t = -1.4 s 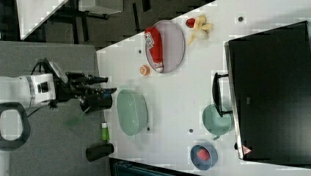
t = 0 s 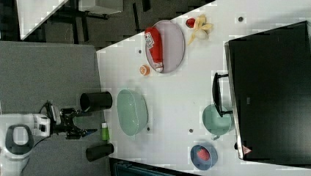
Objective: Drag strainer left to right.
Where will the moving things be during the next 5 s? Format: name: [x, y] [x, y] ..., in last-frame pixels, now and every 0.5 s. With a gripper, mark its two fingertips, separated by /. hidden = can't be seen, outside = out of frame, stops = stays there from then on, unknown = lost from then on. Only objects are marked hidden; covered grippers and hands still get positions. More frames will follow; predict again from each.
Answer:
green oval strainer: [132, 112] [132, 112] [132, 112] [134, 111] [135, 110] [137, 110] [146, 110] [155, 110] [164, 109] [171, 106] [175, 104]
black robot gripper: [92, 114]/[97, 130] [103, 111]/[107, 127] [114, 106]/[118, 123] [127, 101]/[129, 117] [137, 96]/[139, 113] [140, 97]/[142, 116] [150, 98]/[152, 118] [161, 99]/[161, 119] [171, 99]/[171, 120] [179, 94]/[179, 117] [173, 93]/[175, 115]

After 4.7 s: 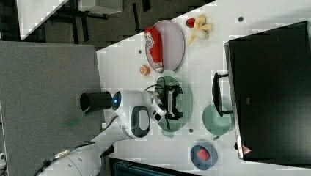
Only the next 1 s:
black robot gripper: [183, 92]/[183, 115] [166, 93]/[168, 115] [149, 94]/[154, 116]

